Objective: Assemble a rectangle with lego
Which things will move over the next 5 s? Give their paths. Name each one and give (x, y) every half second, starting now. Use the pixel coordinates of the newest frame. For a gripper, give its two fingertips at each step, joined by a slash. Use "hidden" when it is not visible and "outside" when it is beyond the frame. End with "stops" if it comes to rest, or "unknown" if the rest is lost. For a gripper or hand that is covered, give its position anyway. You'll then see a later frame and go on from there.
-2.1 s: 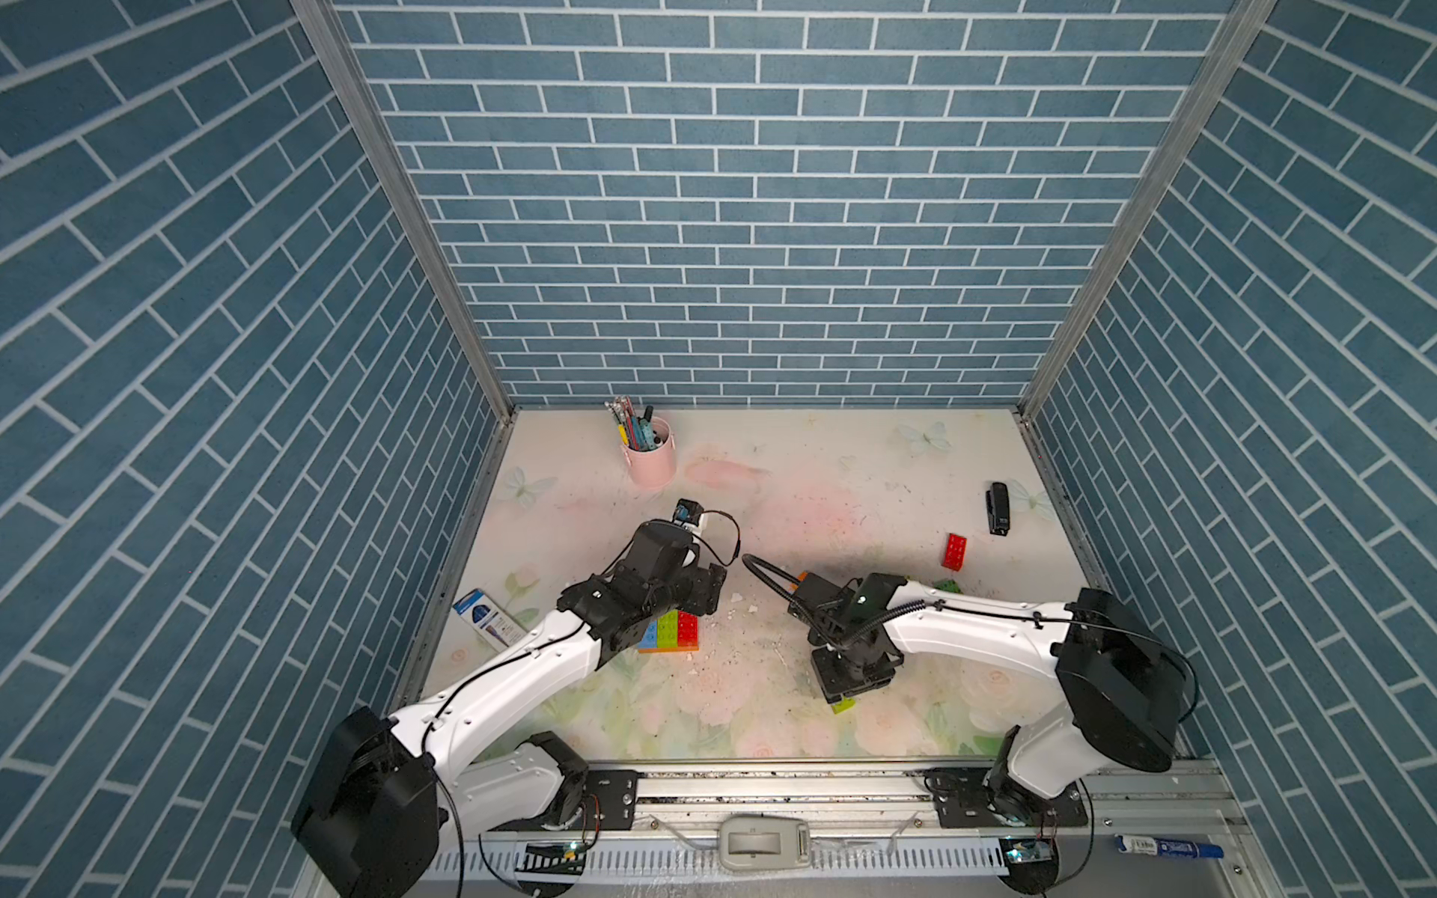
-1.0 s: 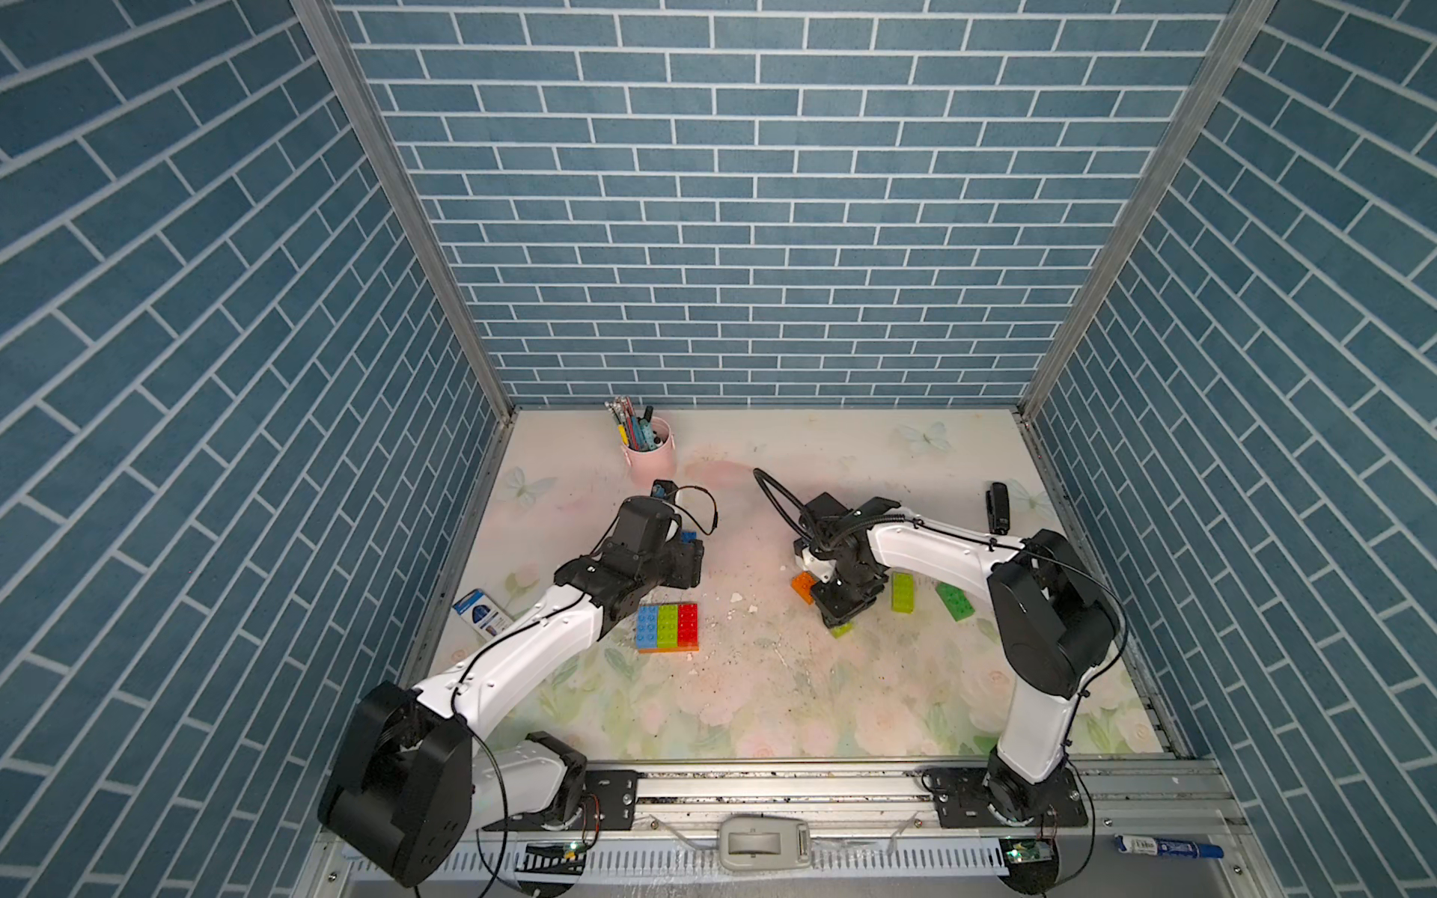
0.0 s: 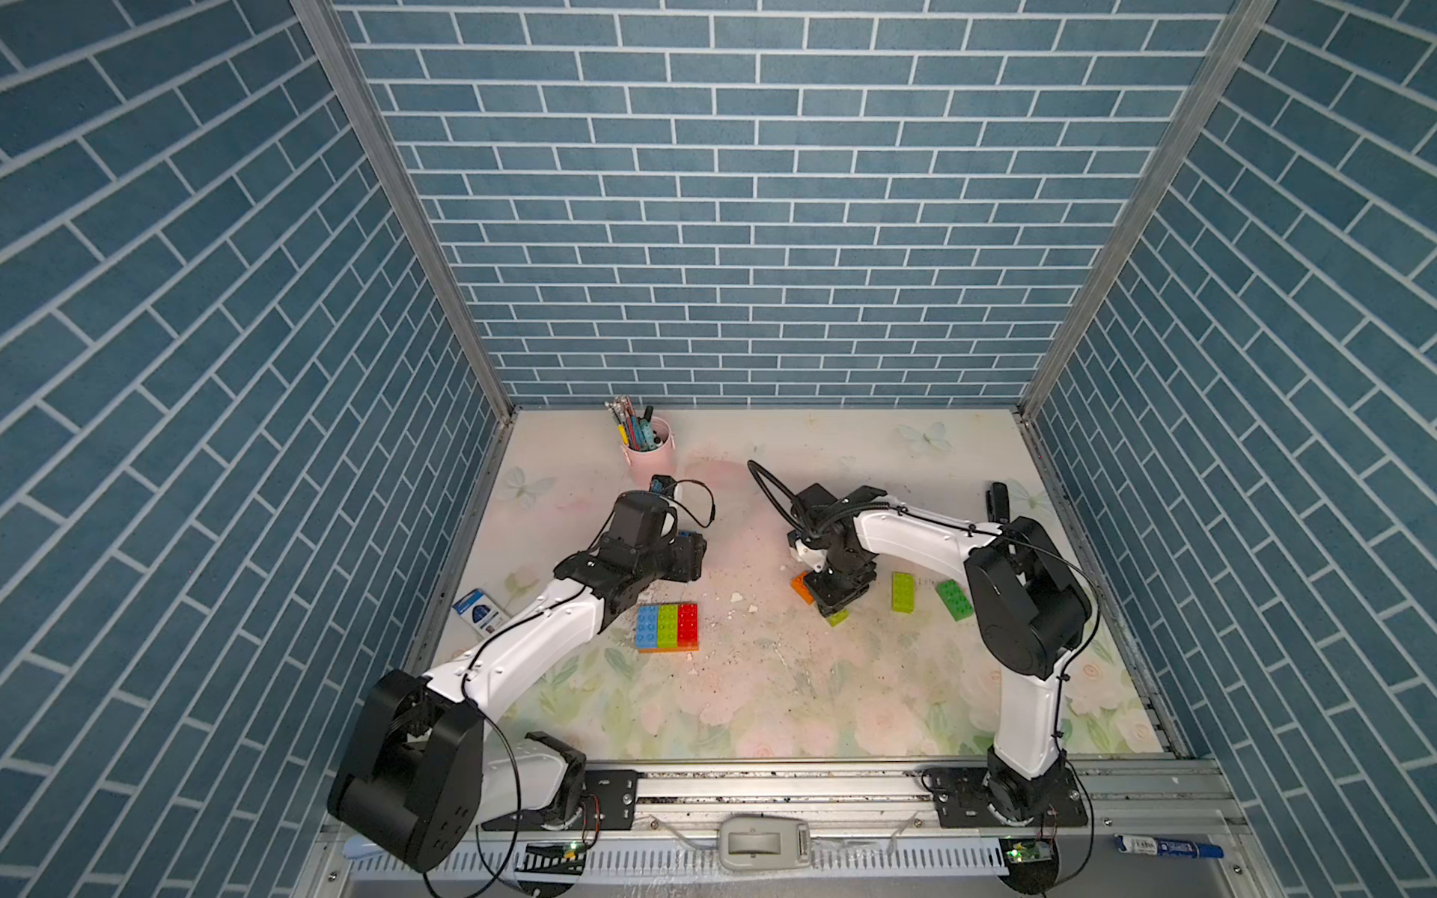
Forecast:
robot's left gripper: (669, 541)/(705, 545) (668, 539)/(704, 544) (669, 540)/(705, 544) (670, 540)/(706, 544) (670, 540)/(706, 544) (670, 541)/(706, 544) (670, 537)/(707, 542) (768, 575)/(802, 600) (749, 563)/(785, 585) stops
robot's right gripper: (824, 613)/(837, 605) (821, 613)/(833, 604) (818, 610)/(830, 601) (817, 608)/(829, 599) (816, 609)/(829, 600) (809, 615)/(831, 600) (840, 561)/(872, 555) (885, 582)/(918, 590) (852, 588)/(881, 601) (870, 585)/(910, 583) (862, 594)/(907, 586)

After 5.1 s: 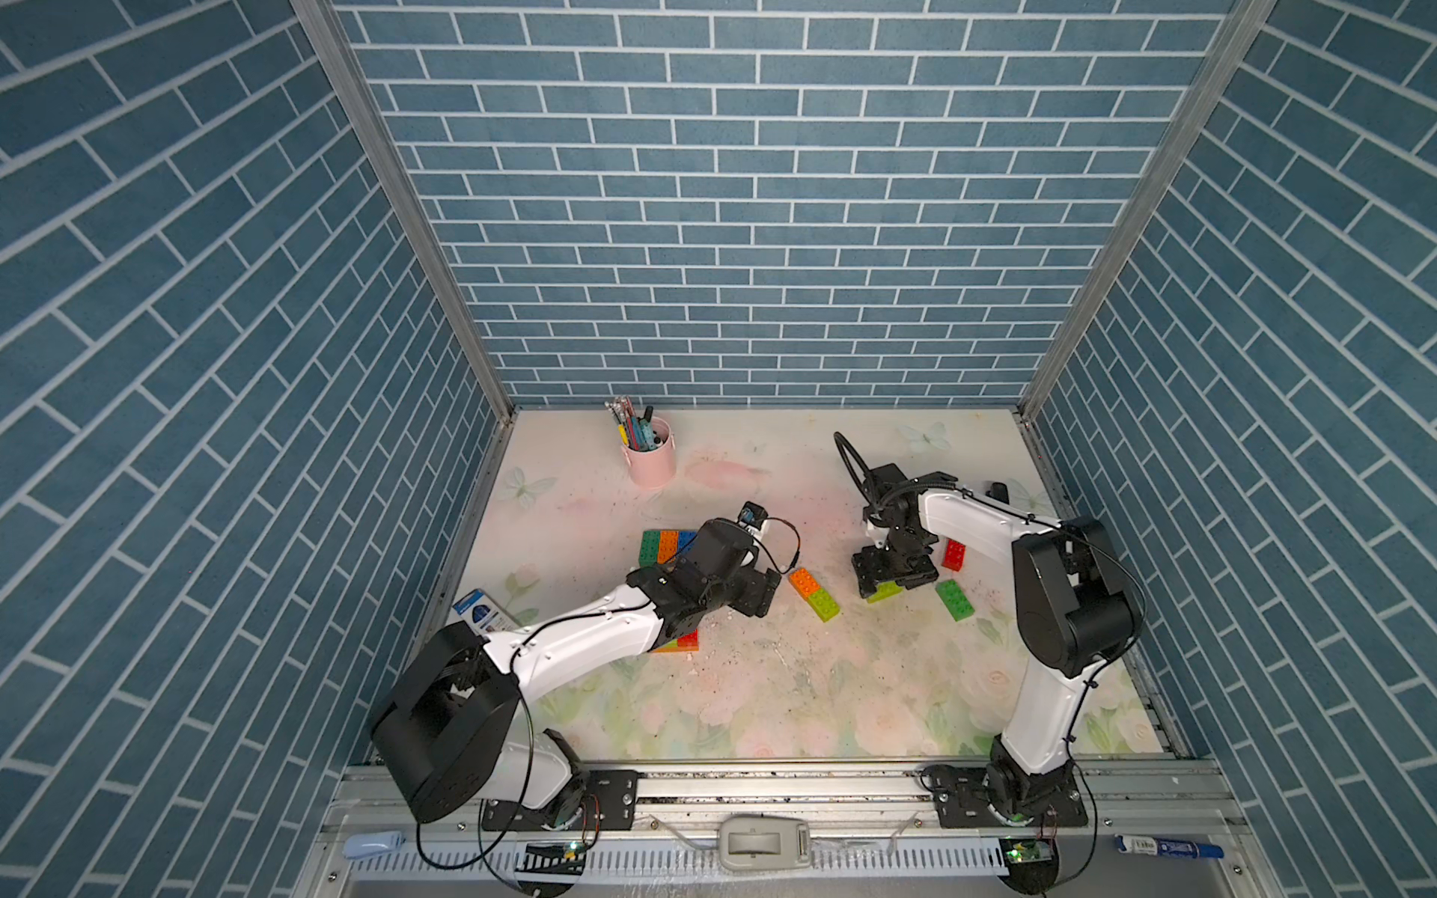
lime green lego brick: (885, 588) (864, 580) (843, 571) (829, 570) (824, 581) stops
robot's left gripper: (740, 560)/(778, 579) (740, 559)/(778, 577) (709, 551)/(747, 561) (684, 555)/(727, 565) stops
robot's right gripper: (863, 595)/(904, 587) (863, 590)/(899, 583) (849, 579)/(879, 567) (813, 585)/(840, 567) stops

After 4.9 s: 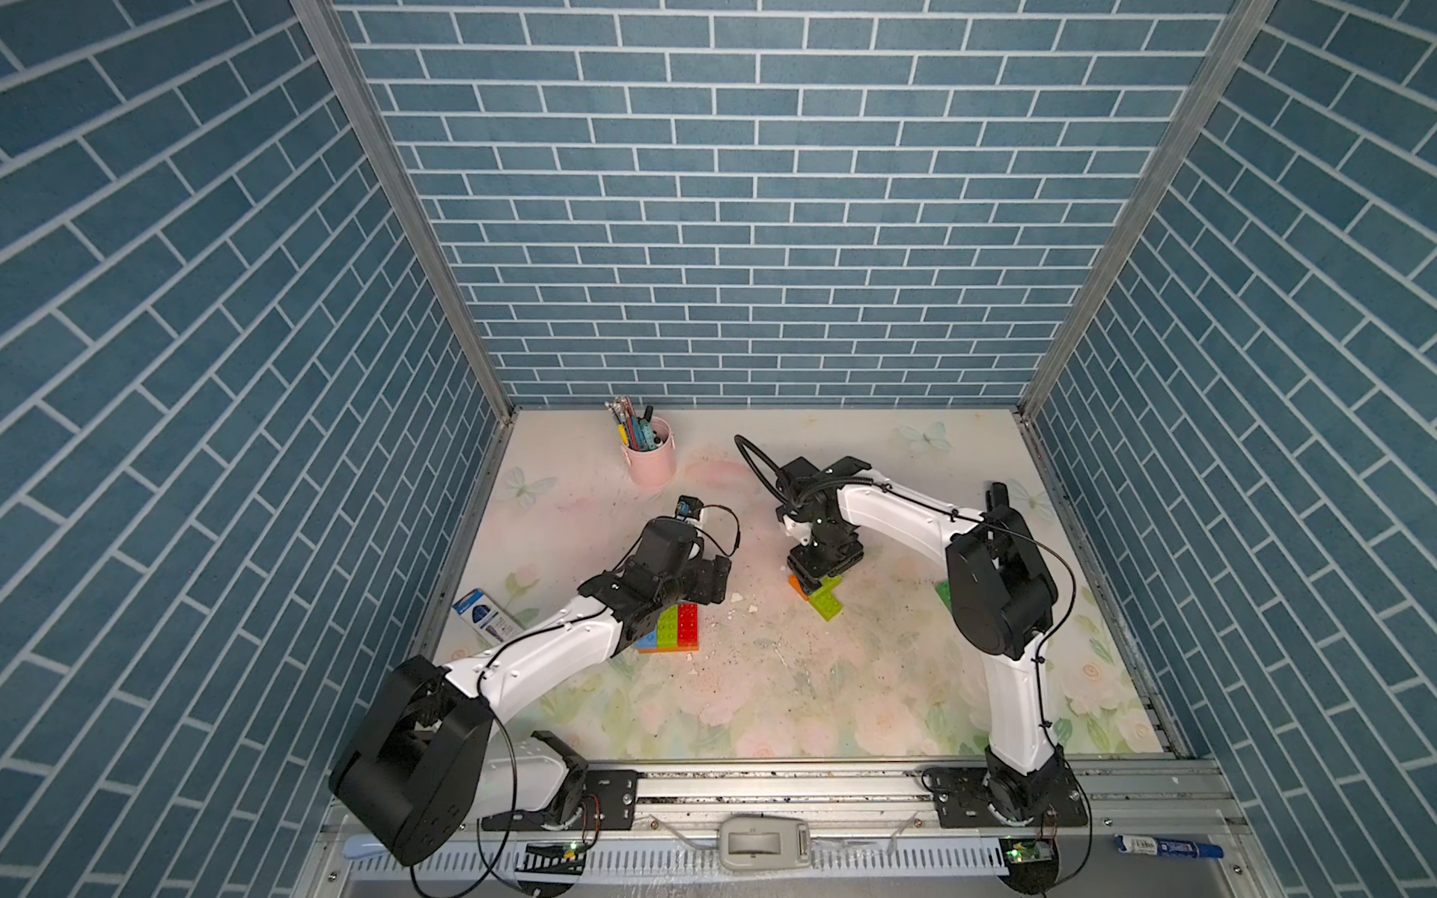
lime green lego brick: (824, 584) (824, 584) (827, 584) (844, 584) (860, 584) (853, 590) (851, 589) (847, 585) (850, 583) (850, 581) (831, 581)
robot's left gripper: (687, 556)/(730, 565) (694, 561)/(736, 572) (698, 564)/(740, 574) (714, 575)/(751, 586) (751, 586)/(781, 598) (761, 593)/(787, 604) (763, 590)/(789, 602) (764, 590)/(789, 602) (764, 591)/(789, 601) (763, 584)/(788, 596) (729, 560)/(768, 577)
robot's right gripper: (807, 592)/(834, 574) (807, 592)/(835, 575) (806, 591)/(835, 575) (811, 579)/(840, 565) (840, 586)/(872, 576) (835, 595)/(866, 584) (832, 593)/(863, 583) (828, 588)/(858, 577) (826, 589)/(856, 578) (836, 580)/(867, 568) (813, 587)/(841, 570)

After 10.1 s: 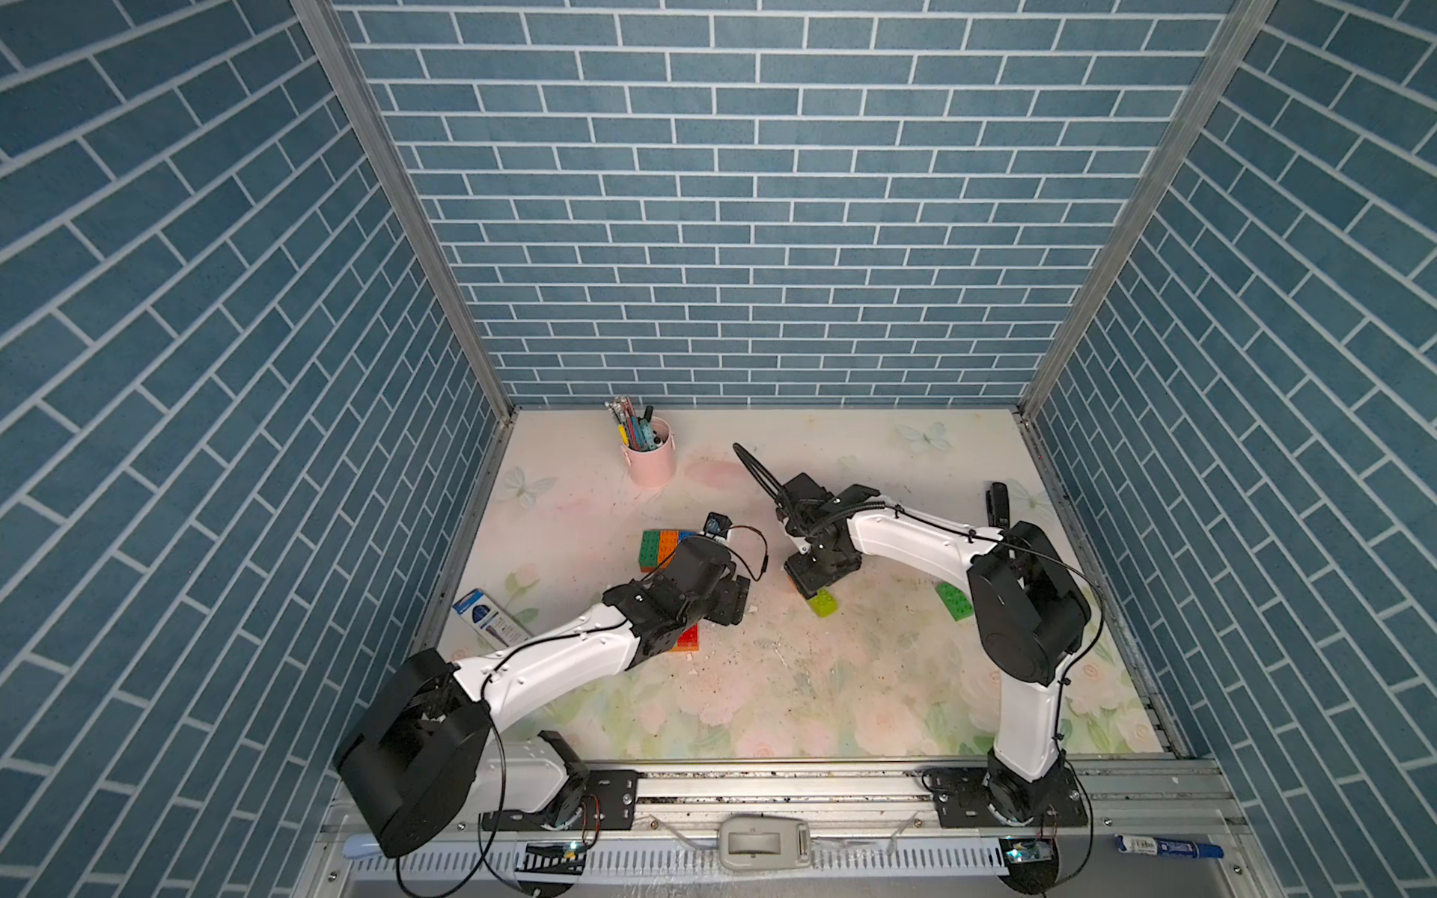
robot's left gripper: (707, 572)/(747, 585) (710, 567)/(749, 579) (711, 564)/(751, 576) (709, 569)/(749, 581) (709, 567)/(749, 579) (731, 549)/(768, 563) (748, 544)/(783, 559) (738, 554)/(774, 569) stops
robot's right gripper: (805, 595)/(832, 577) (804, 590)/(831, 573) (809, 595)/(837, 578) (808, 594)/(836, 576) (808, 593)/(836, 575) (855, 572)/(887, 564) (867, 597)/(901, 586) (864, 579)/(896, 569) (828, 570)/(843, 564) (819, 577)/(834, 572) (816, 579)/(830, 573)

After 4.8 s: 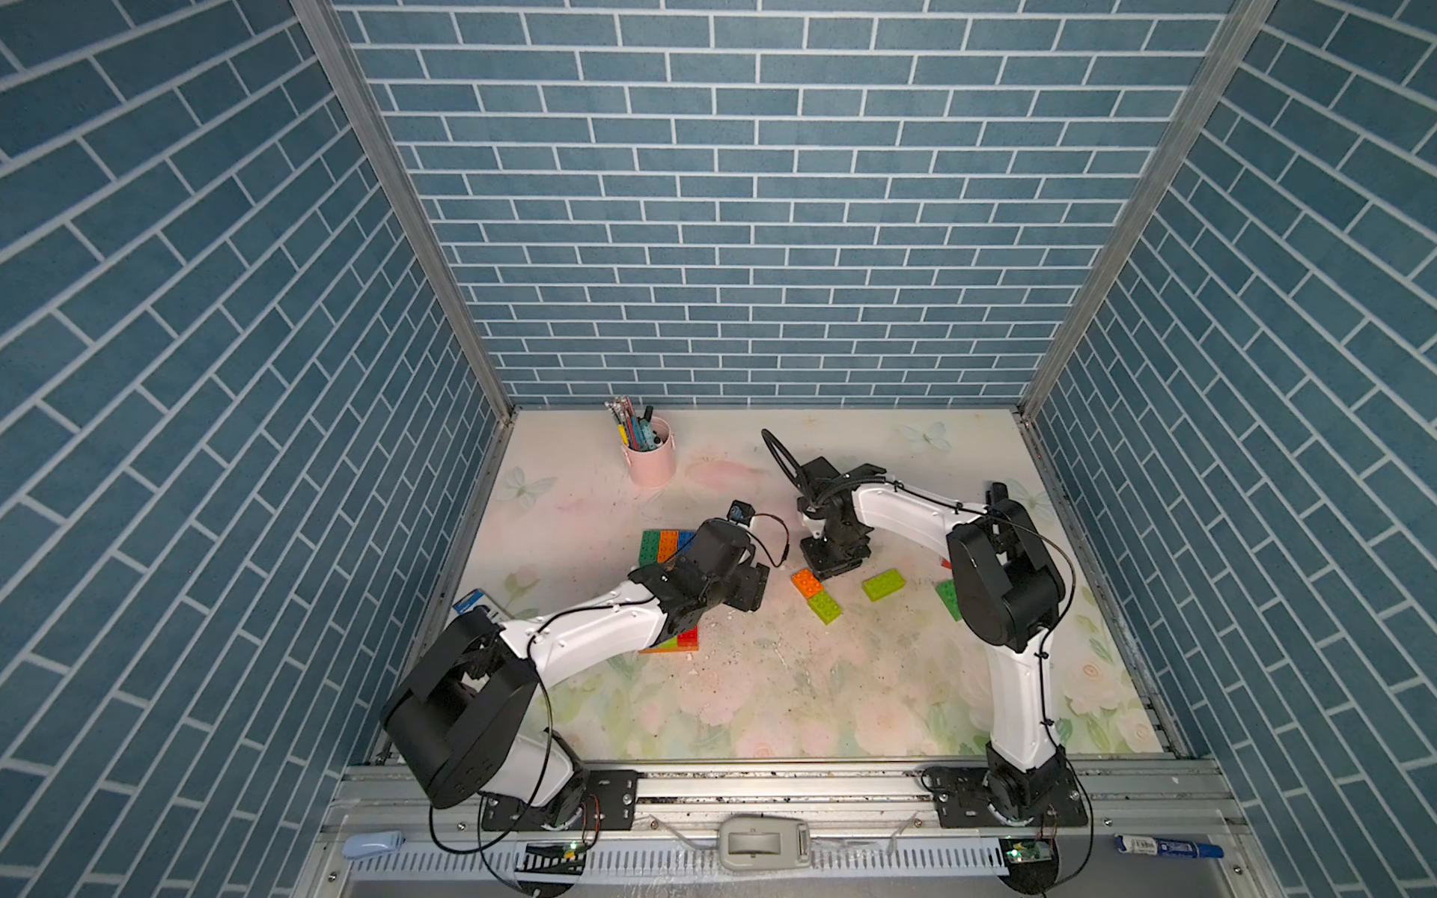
robot's left gripper: (730, 561)/(766, 574) (730, 561)/(766, 575) (730, 561)/(766, 575) (759, 544)/(795, 554) (785, 566)/(818, 568) (798, 577)/(827, 579) (786, 562)/(820, 566) (743, 561)/(779, 568) (741, 566)/(776, 573) (741, 566)/(776, 572) (718, 569)/(755, 576)
robot's right gripper: (816, 579)/(831, 573) (814, 578)/(829, 573) (822, 575)/(842, 568) (879, 576)/(905, 578) (885, 602)/(903, 606) (874, 618)/(891, 621) (870, 594)/(904, 596) (862, 590)/(906, 580) (862, 593)/(899, 584) (862, 586)/(893, 578) (828, 582)/(858, 568)

